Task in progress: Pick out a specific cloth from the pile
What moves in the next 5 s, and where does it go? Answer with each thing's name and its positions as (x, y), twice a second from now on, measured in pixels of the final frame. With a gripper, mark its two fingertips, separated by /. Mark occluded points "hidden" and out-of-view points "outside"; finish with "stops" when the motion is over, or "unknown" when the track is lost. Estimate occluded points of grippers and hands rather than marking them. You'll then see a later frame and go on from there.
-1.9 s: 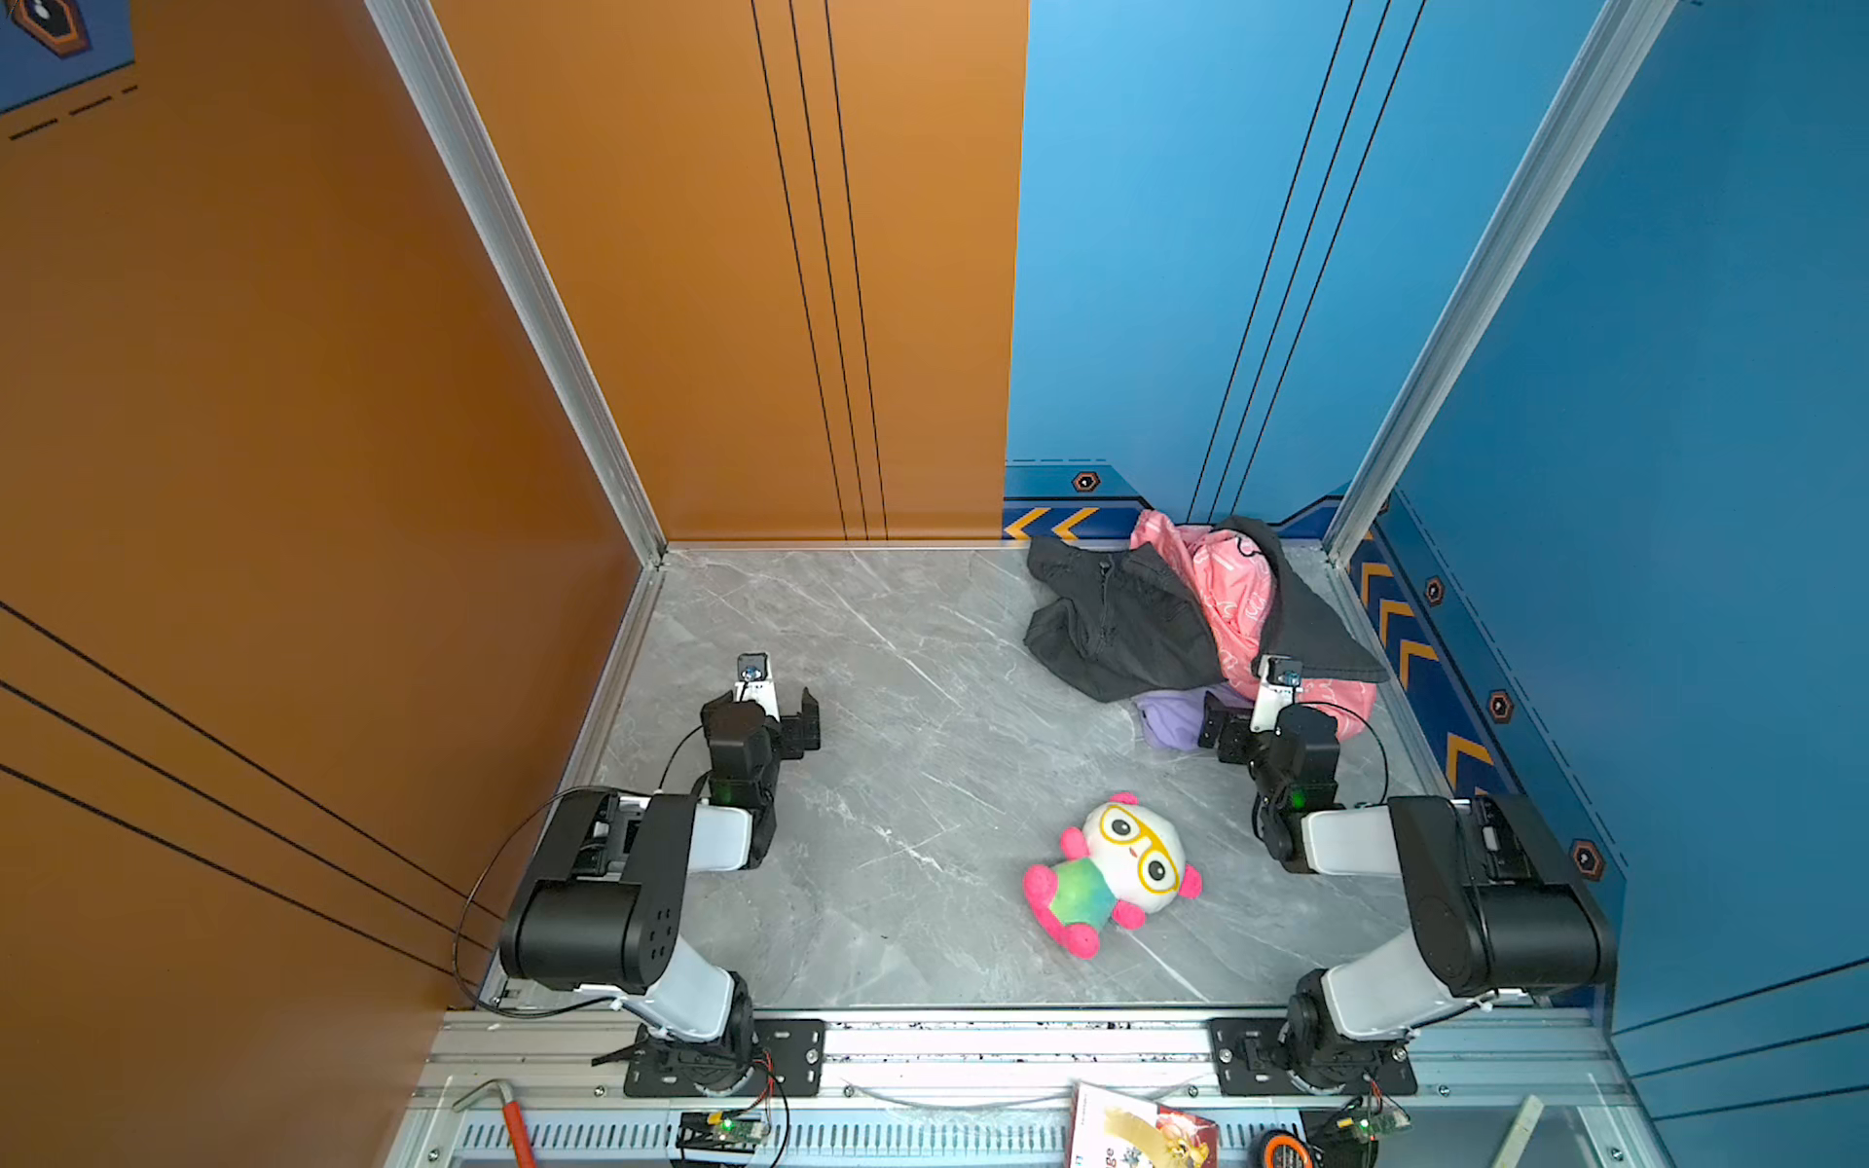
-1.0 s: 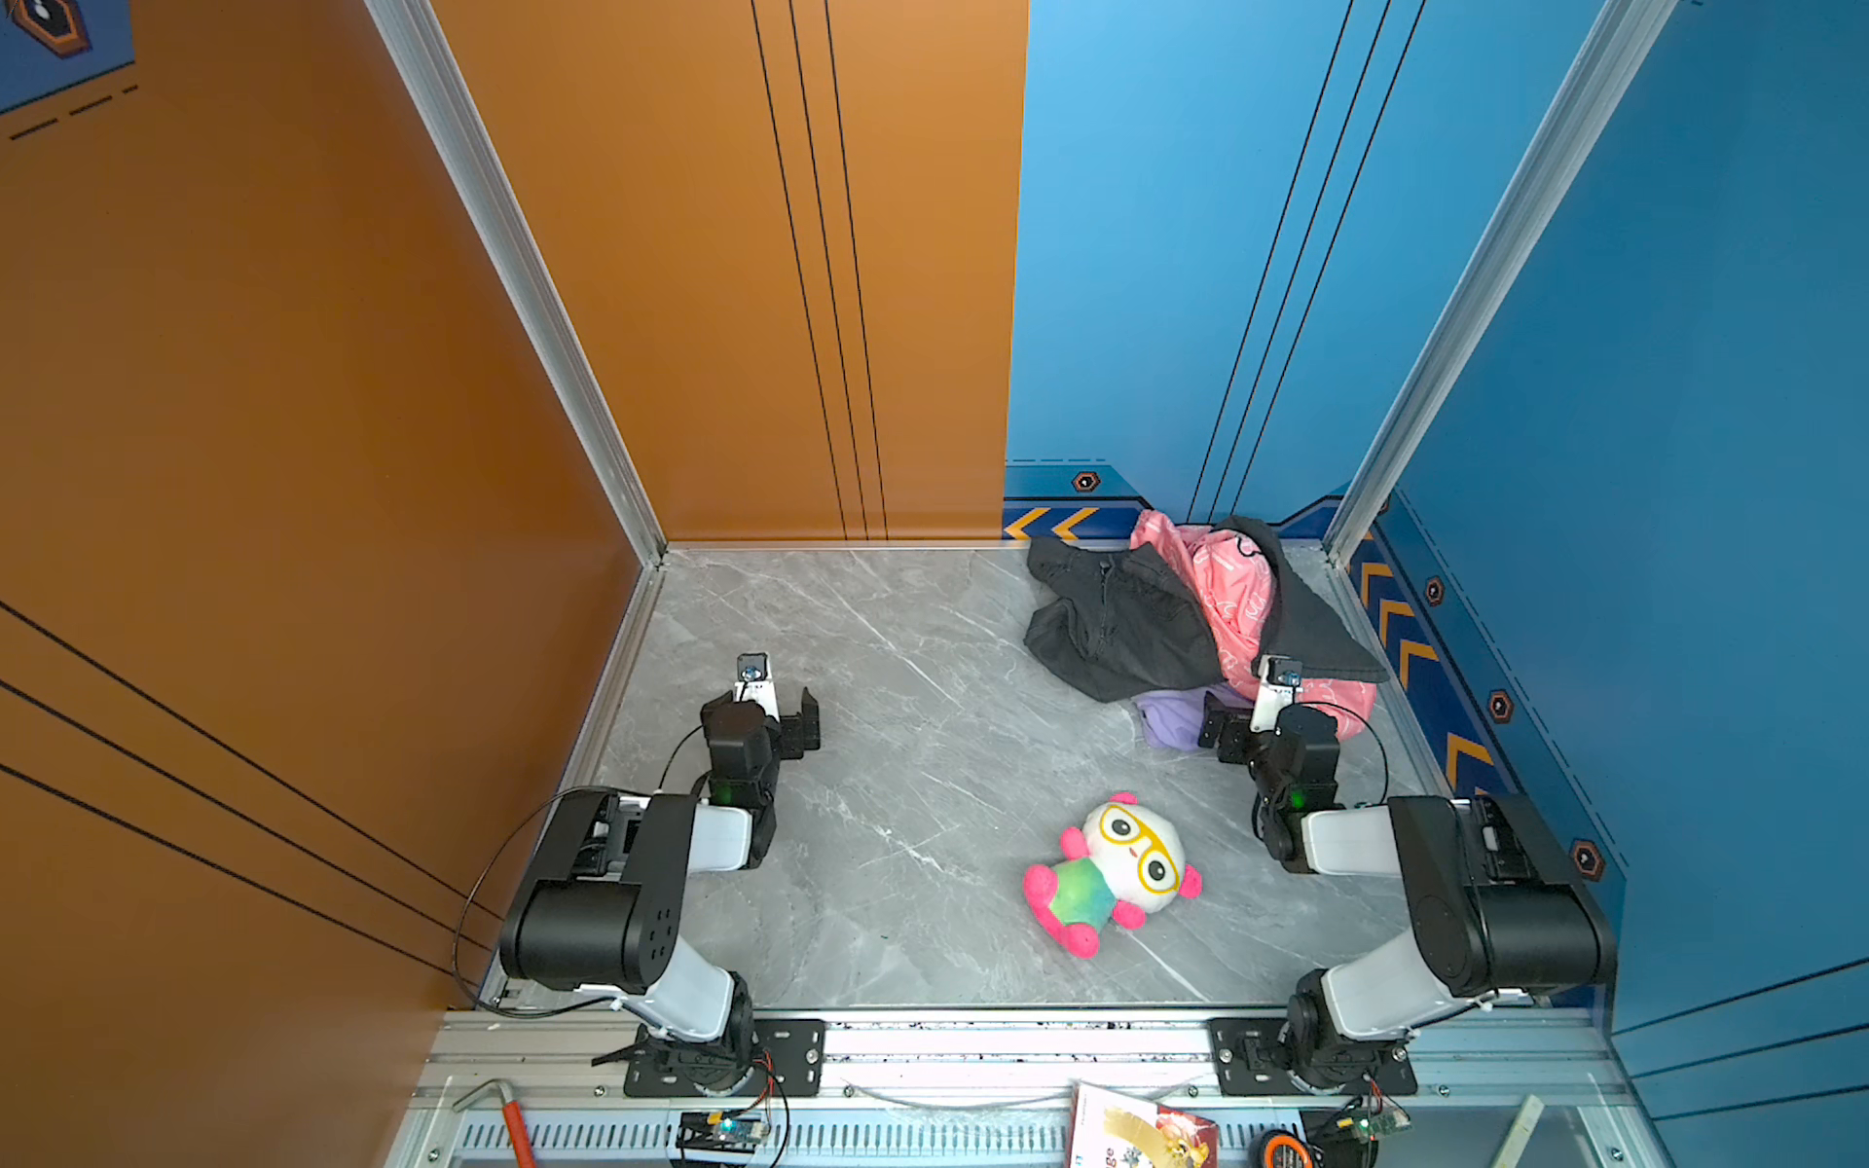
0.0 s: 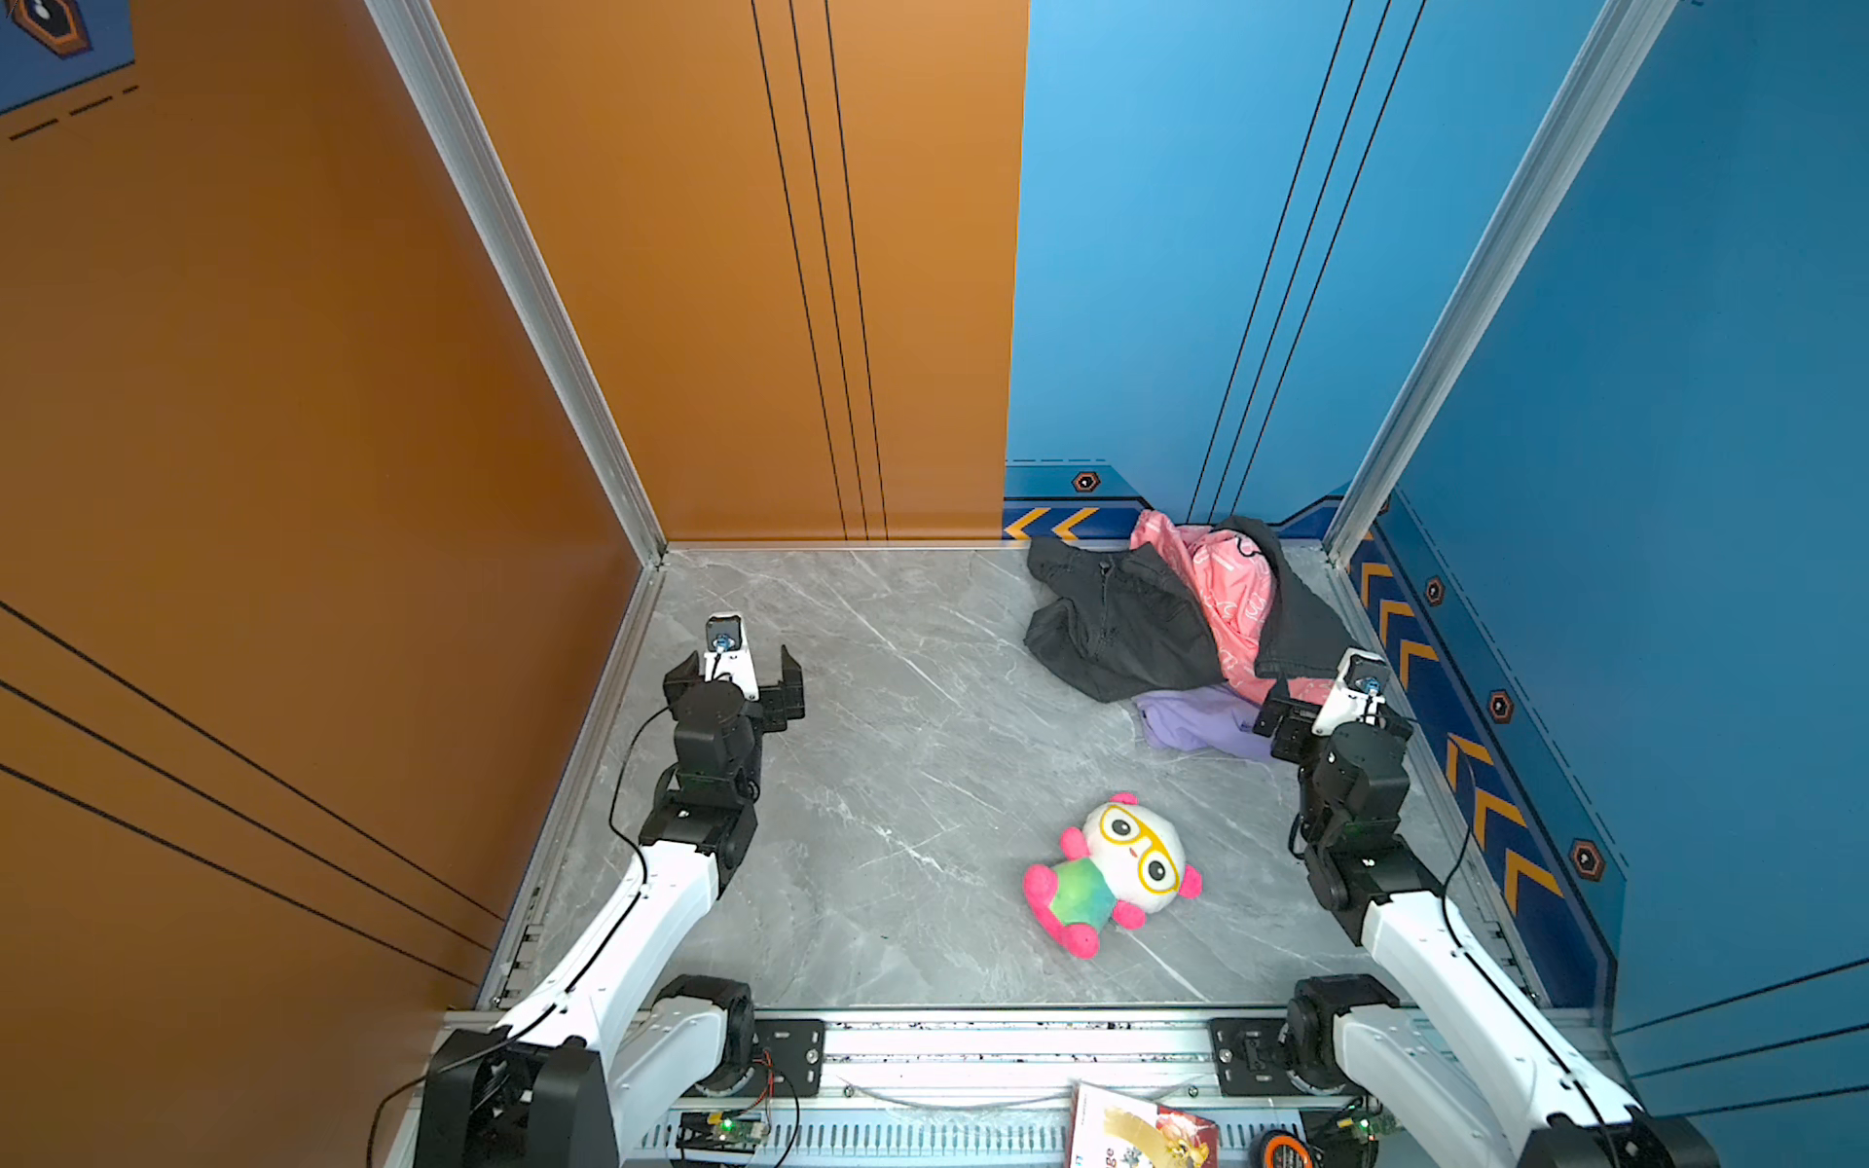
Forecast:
purple cloth: (1215, 718) (1215, 718) (1215, 718) (1213, 718) (1208, 716) (1208, 709) (1209, 691) (1207, 662) (1190, 641) (1175, 624) (1104, 654)
dark grey garment: (1162, 616) (1162, 616) (1162, 616) (1162, 616) (1162, 616) (1162, 613) (1158, 606) (1146, 598) (1126, 590) (1106, 594) (1118, 622)
pink patterned cloth: (1244, 622) (1244, 622) (1244, 622) (1244, 622) (1244, 620) (1247, 611) (1253, 596) (1268, 589) (1273, 621) (1261, 664) (1245, 701)
robot's left gripper: (701, 656)/(783, 651) (651, 671)/(731, 647) (705, 689)/(778, 668) (776, 697)/(844, 684) (781, 693)/(849, 679) (789, 675)/(858, 660) (812, 651)/(881, 640) (829, 641)/(899, 634) (837, 639)/(909, 634) (839, 623)/(913, 619) (841, 598)/(915, 595)
robot's right gripper: (1281, 676)/(1367, 697) (1373, 683)/(1457, 734) (1247, 712)/(1313, 758) (1196, 707)/(1229, 752) (1191, 709)/(1197, 725) (1199, 706)/(1199, 706) (1211, 665)/(1211, 666) (1222, 602)/(1222, 603) (1225, 531)/(1225, 532) (1233, 449)/(1233, 449) (1044, 465)/(1072, 473)

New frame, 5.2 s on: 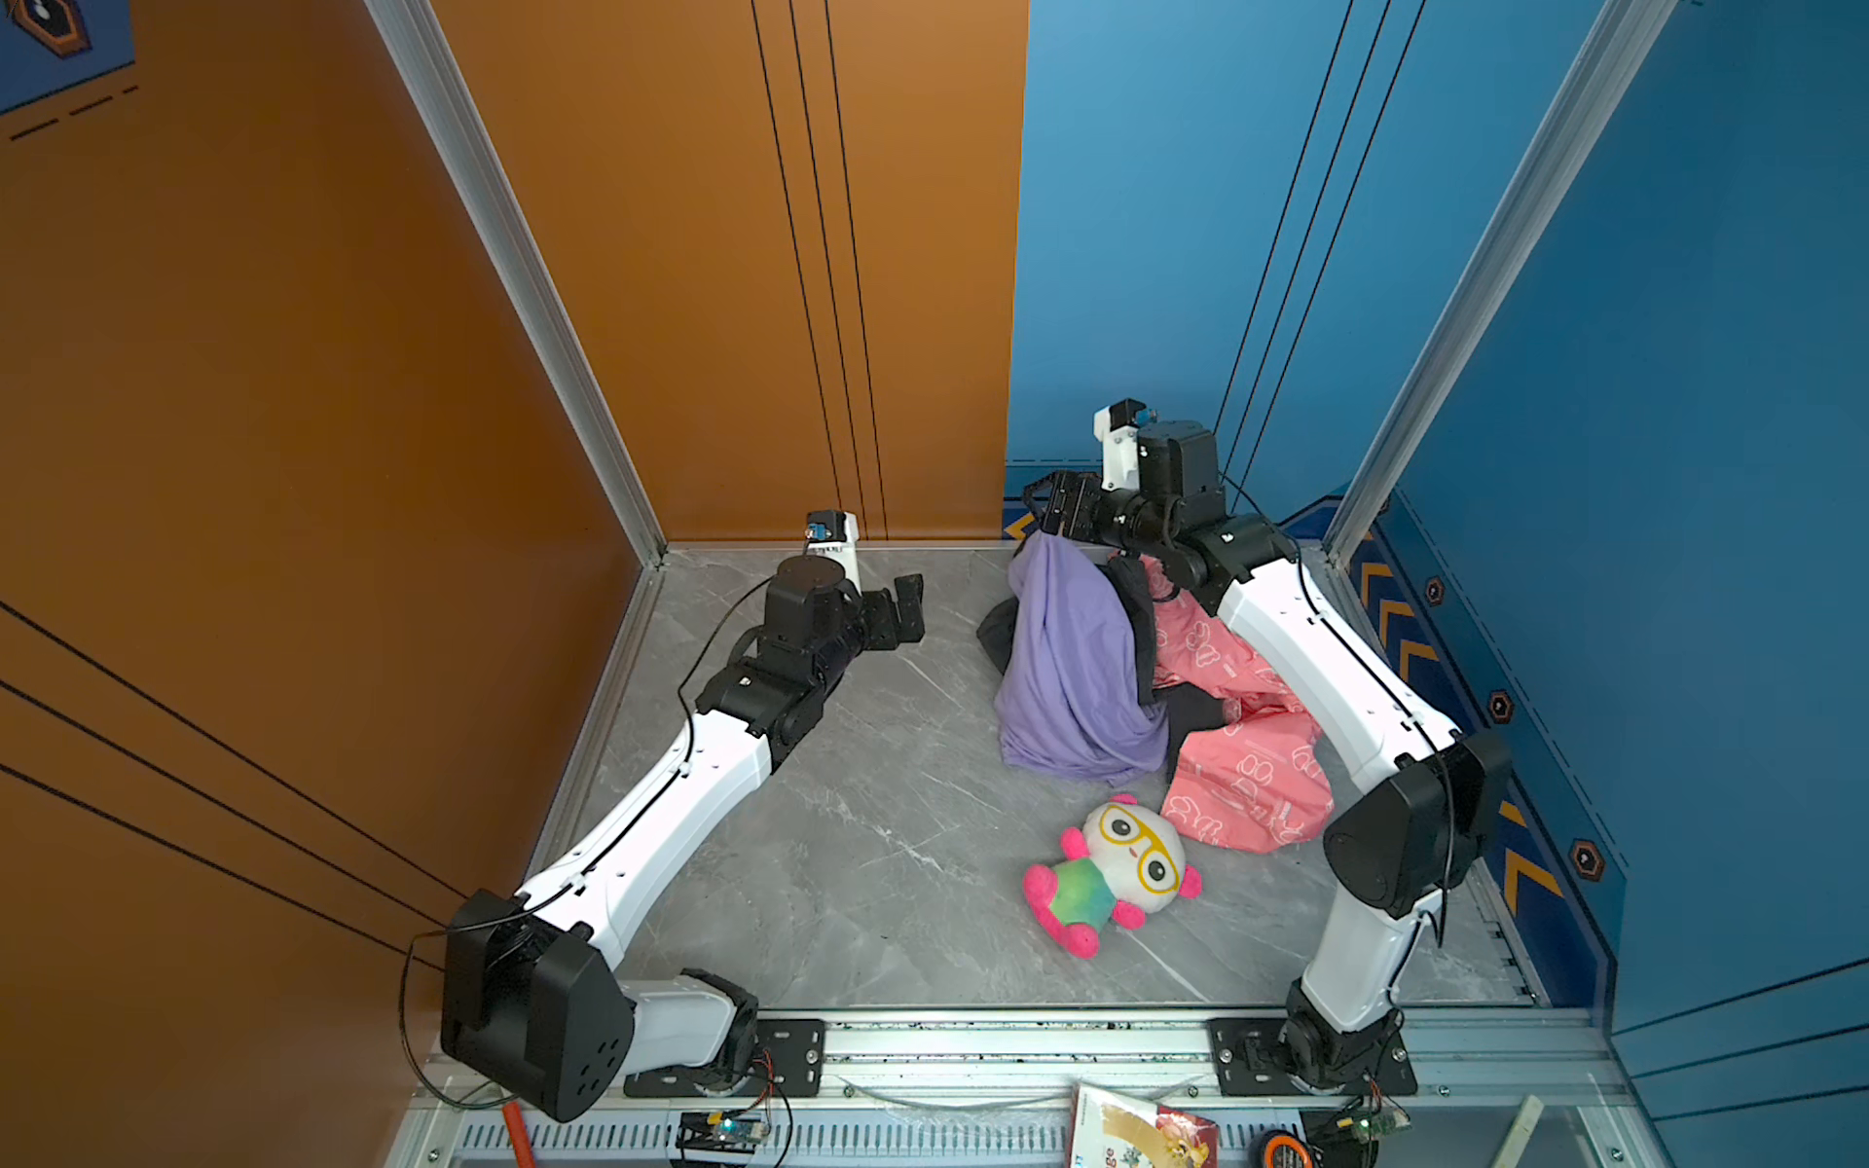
purple cloth: (1072, 669) (1072, 677) (1072, 677) (1071, 677) (1054, 663) (975, 611) (840, 563) (765, 556) (769, 538) (777, 655) (777, 660)
robot's left gripper: (847, 584)/(922, 581) (963, 598)/(1032, 609) (994, 652)/(1033, 646) (991, 664)/(992, 664) (1000, 575)/(1001, 575) (968, 452)/(970, 451) (776, 403)/(778, 403) (726, 401)/(727, 400) (723, 423)/(724, 422) (770, 730)/(771, 729) (778, 764)/(779, 763)
robot's right gripper: (1026, 492)/(1074, 503) (1095, 480)/(1157, 490) (1152, 505)/(1216, 522) (1169, 539)/(1230, 562) (1202, 530)/(1266, 559) (1193, 531)/(1257, 560) (1147, 527)/(1211, 552) (1125, 502)/(1187, 527) (1120, 496)/(1182, 522) (1105, 505)/(1165, 529) (1102, 516)/(1162, 540)

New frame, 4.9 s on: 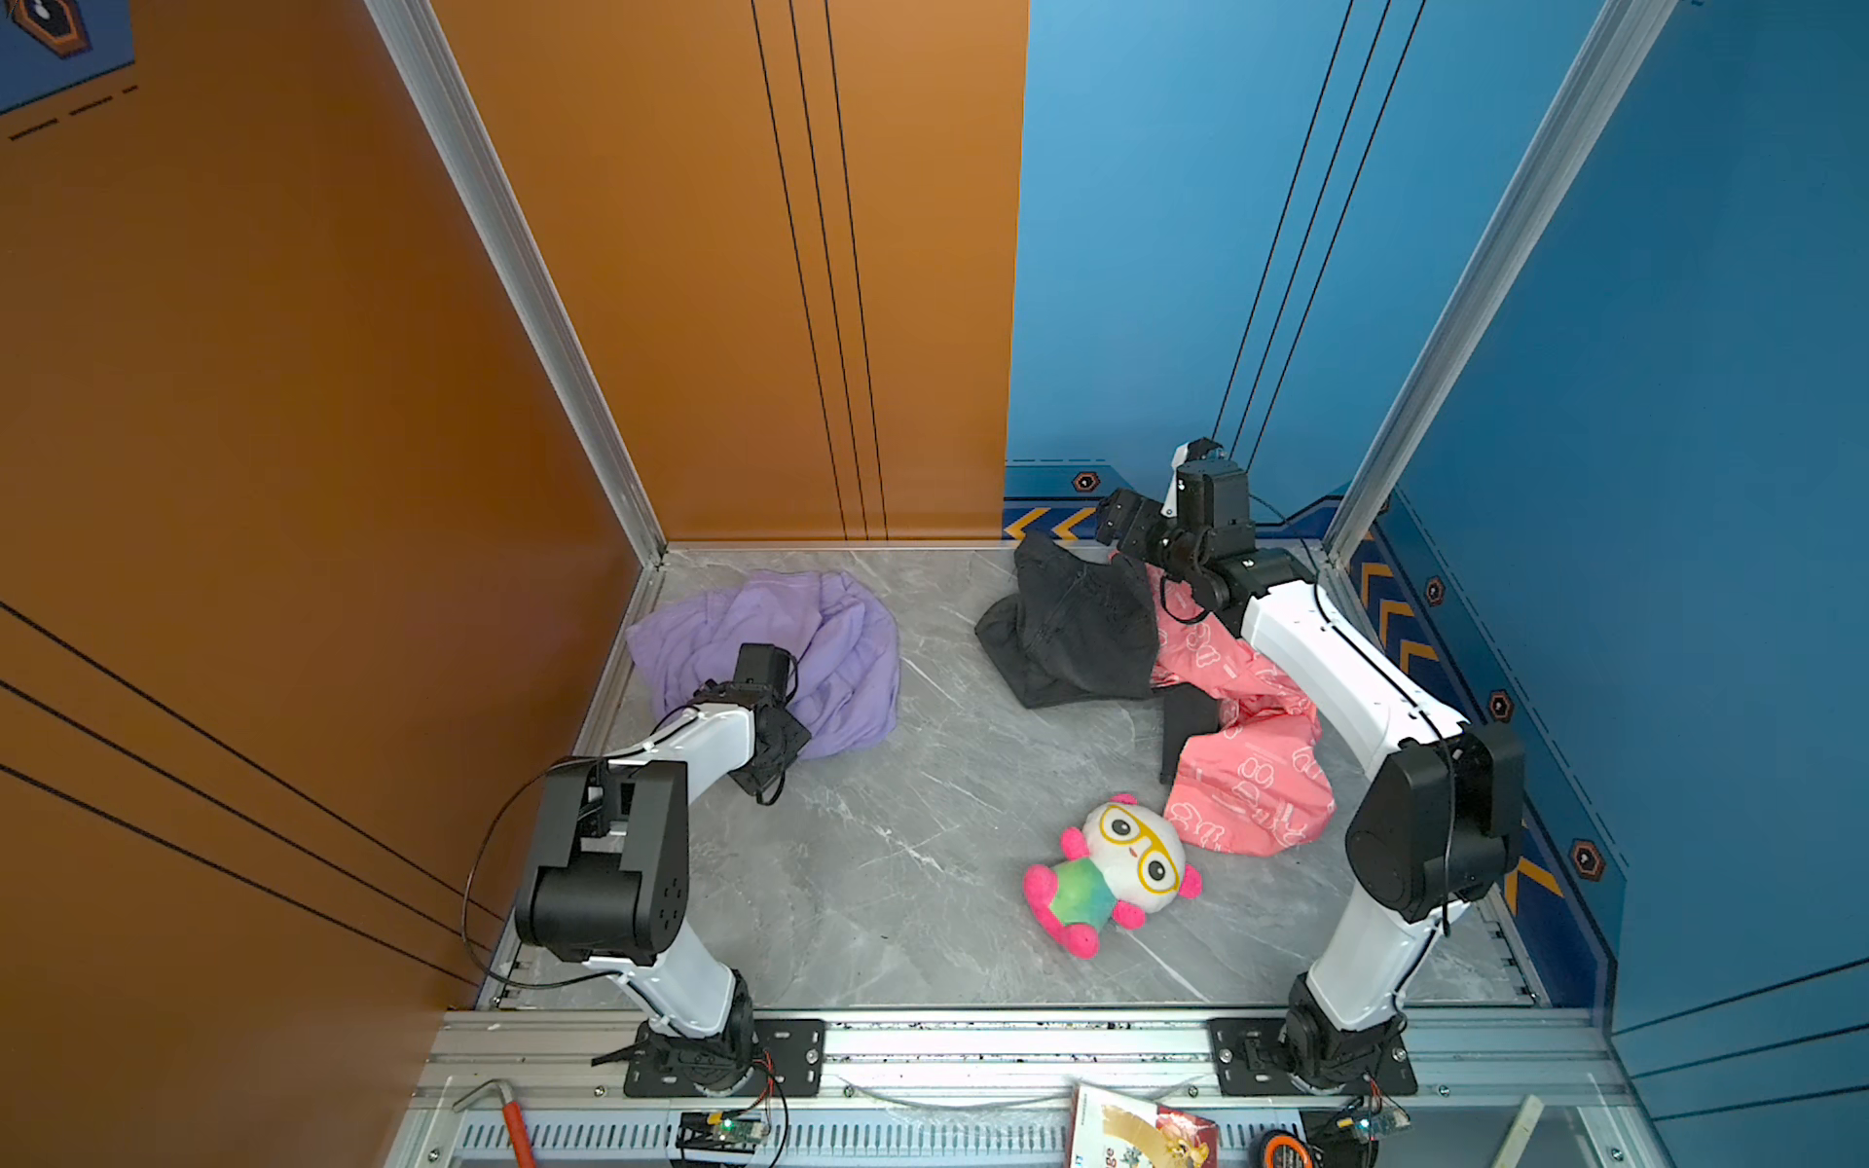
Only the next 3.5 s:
robot's left gripper: (776, 762)/(778, 760) (757, 772)/(784, 746) (687, 664)/(756, 616) (677, 680)/(754, 648) (692, 706)/(765, 689) (705, 705)/(776, 693) (724, 715)/(794, 708) (721, 707)/(792, 699)
robot's right gripper: (1101, 507)/(1161, 530) (1111, 529)/(1170, 554) (1118, 525)/(1179, 549) (1188, 614)/(1264, 623) (1217, 708)/(1293, 713) (1191, 695)/(1263, 697) (1203, 690)/(1275, 692) (1214, 698)/(1285, 706)

